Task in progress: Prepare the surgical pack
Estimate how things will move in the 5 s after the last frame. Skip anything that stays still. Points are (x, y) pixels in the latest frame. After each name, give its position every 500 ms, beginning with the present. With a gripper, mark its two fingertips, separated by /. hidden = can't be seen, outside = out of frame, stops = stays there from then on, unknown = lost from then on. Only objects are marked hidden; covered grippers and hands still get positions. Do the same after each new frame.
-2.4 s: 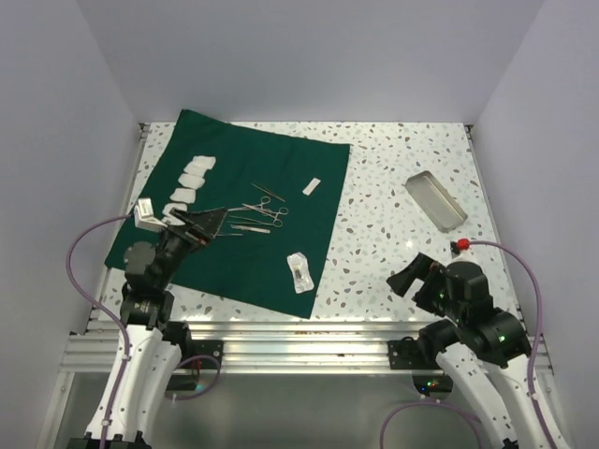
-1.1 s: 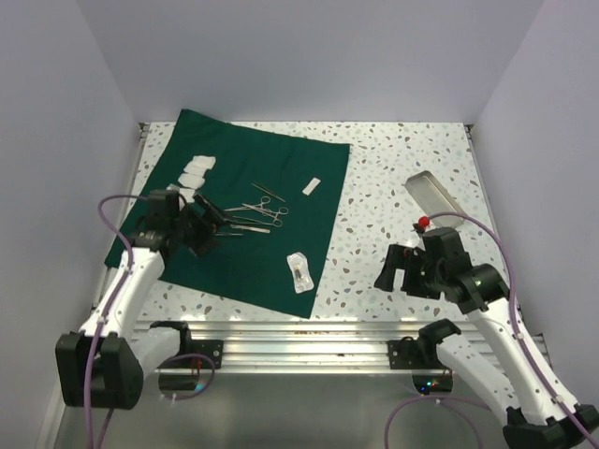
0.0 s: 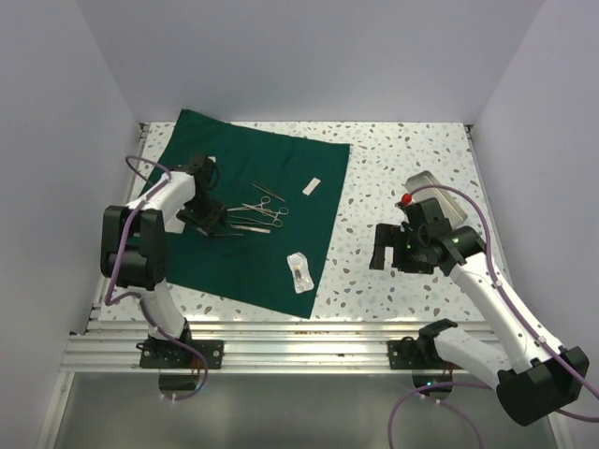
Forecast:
thin steel tweezers: (224, 235) (224, 235) (225, 236) (242, 233) (275, 227) (298, 223) hidden hidden hidden hidden hidden
robot's left gripper: (214, 237)/(223, 225) (216, 238)/(222, 230) (219, 237)/(220, 237) (254, 233)/(254, 233) (292, 230)/(292, 230) (298, 218)/(298, 218) (263, 207)/(275, 201) (247, 220)/(262, 217) (248, 227)/(263, 224) (242, 228)/(260, 221) (234, 228)/(248, 219)
robot's right gripper: (371, 266)/(403, 268) (371, 264)/(403, 267) (371, 265)/(403, 267) (333, 241)/(357, 244) (293, 234)/(305, 238) (294, 237)/(296, 237) (340, 212)/(340, 212) (446, 204)/(446, 204) (440, 205)/(440, 205) (435, 207)/(445, 201) (380, 168)/(393, 165)

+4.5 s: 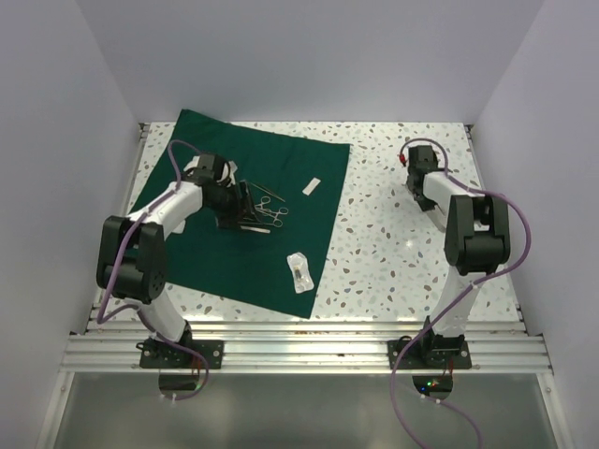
flat steel scalpel handle: (269, 192) (269, 192) (269, 192) (269, 192) (269, 192) (270, 192) (285, 200) (301, 208) (311, 210) (373, 196) hidden
robot's left gripper: (241, 227)/(259, 219) (232, 227)/(246, 217) (240, 204)/(250, 196) (264, 197)/(276, 188) (266, 194)/(274, 188) (270, 191)/(270, 191) (284, 189)/(284, 189) (302, 208)/(302, 208) (305, 207)/(307, 206) (266, 200)/(274, 197) (256, 213)/(265, 211)
robot's right gripper: (435, 206)/(446, 200) (366, 174)/(378, 170) (356, 201)/(369, 198) (358, 219)/(371, 215) (361, 222)/(374, 218) (361, 224)/(374, 220) (327, 206)/(343, 204) (305, 194)/(320, 199) (304, 198)/(304, 198) (368, 176)/(369, 176) (437, 185)/(437, 185)

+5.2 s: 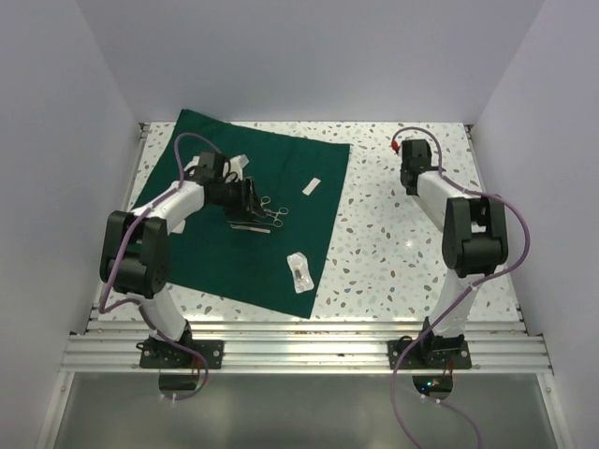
long pointed steel tweezers: (250, 221) (250, 221) (250, 221) (250, 221) (250, 220) (254, 219) (263, 218) (284, 207) hidden hidden hidden
robot's left gripper: (253, 218)/(265, 215) (245, 226)/(258, 220) (242, 225)/(250, 220) (254, 225)/(261, 217) (259, 229)/(266, 221) (266, 224)/(266, 224) (272, 227)/(272, 227) (287, 221)/(287, 221) (292, 221)/(292, 221) (270, 214)/(279, 209) (248, 223)/(259, 219)
robot's right gripper: (435, 186)/(435, 186) (425, 193)/(435, 188) (391, 175)/(408, 171) (372, 193)/(390, 189) (374, 196)/(392, 192) (367, 198)/(385, 193) (317, 193)/(338, 193) (280, 203)/(300, 206) (285, 210)/(291, 211) (358, 185)/(360, 185) (432, 184)/(434, 183)

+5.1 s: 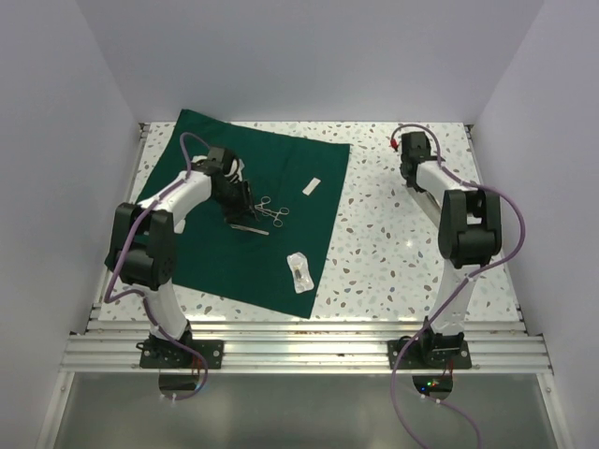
broad steel tweezers: (249, 229) (249, 229) (249, 229) (249, 229) (249, 230) (259, 223) (277, 212) (280, 211) hidden (433, 203) (435, 205)
robot's left gripper: (247, 223)/(258, 220) (240, 228)/(254, 222) (241, 237)/(253, 229) (237, 232)/(247, 223) (240, 228)/(241, 227) (257, 212)/(257, 212) (274, 201)/(274, 201) (275, 202)/(282, 197) (258, 199)/(270, 192) (252, 210)/(263, 205) (254, 214)/(268, 207)
robot's right gripper: (432, 186)/(434, 184) (429, 188)/(439, 183) (395, 169)/(408, 165) (349, 197)/(362, 191) (348, 199)/(361, 193) (295, 207)/(310, 201) (271, 219)/(283, 215) (283, 217)/(283, 217) (386, 190)/(386, 190) (434, 197)/(434, 197) (434, 205)/(444, 201)

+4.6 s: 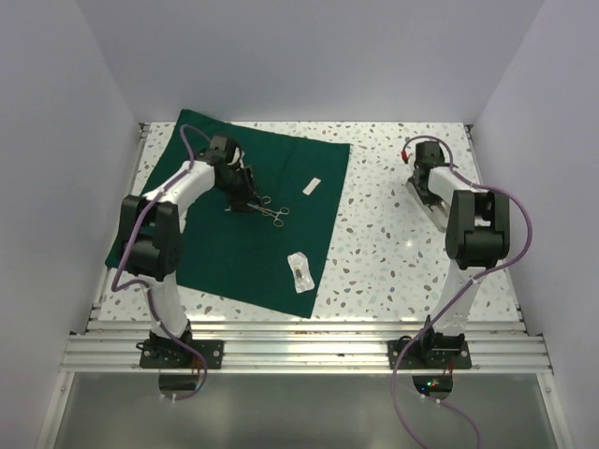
steel ring-handled clamp: (267, 213) (267, 213) (267, 213) (267, 213) (266, 215) (266, 217) (275, 214) (281, 214) (299, 212) (390, 193) hidden
robot's left gripper: (253, 211)/(264, 206) (254, 216)/(267, 208) (250, 207)/(263, 198) (255, 212)/(266, 206) (257, 212)/(261, 210) (258, 212)/(259, 211) (272, 204)/(273, 204) (279, 201)/(280, 200) (273, 204)/(281, 198) (236, 207)/(246, 201) (229, 212)/(240, 205)
robot's right gripper: (437, 202)/(438, 202) (431, 198)/(443, 195) (355, 191)/(369, 187) (362, 200)/(377, 196) (361, 205)/(377, 201) (352, 204)/(366, 200) (302, 202)/(316, 199) (280, 221)/(293, 219) (287, 218)/(288, 218) (407, 192)/(408, 192) (442, 201)/(442, 201)

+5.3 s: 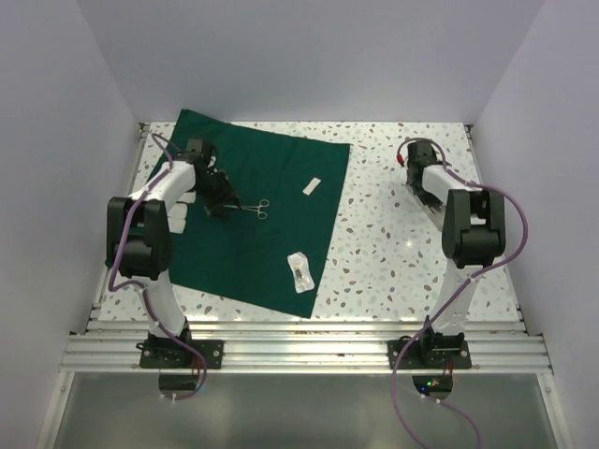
steel ring-handled forceps: (247, 209) (247, 209) (247, 209) (247, 209) (247, 209) (247, 212) (246, 217) (249, 224) (253, 224) (259, 226) (262, 227)
robot's left gripper: (228, 216)/(240, 208) (227, 220)/(241, 211) (226, 222)/(239, 212) (225, 205)/(236, 194) (232, 216)/(243, 206) (231, 213)/(239, 206) (236, 209)/(236, 209) (241, 214)/(241, 214) (247, 210)/(247, 210) (254, 211)/(254, 211) (251, 213)/(258, 209)
robot's right gripper: (440, 203)/(443, 201) (438, 204)/(449, 197) (386, 168)/(400, 164) (360, 213)/(374, 206) (364, 215)/(378, 208) (366, 220)/(380, 213) (364, 219)/(378, 212) (340, 213)/(353, 206) (290, 214)/(303, 210) (258, 228)/(271, 224) (264, 227)/(264, 227)

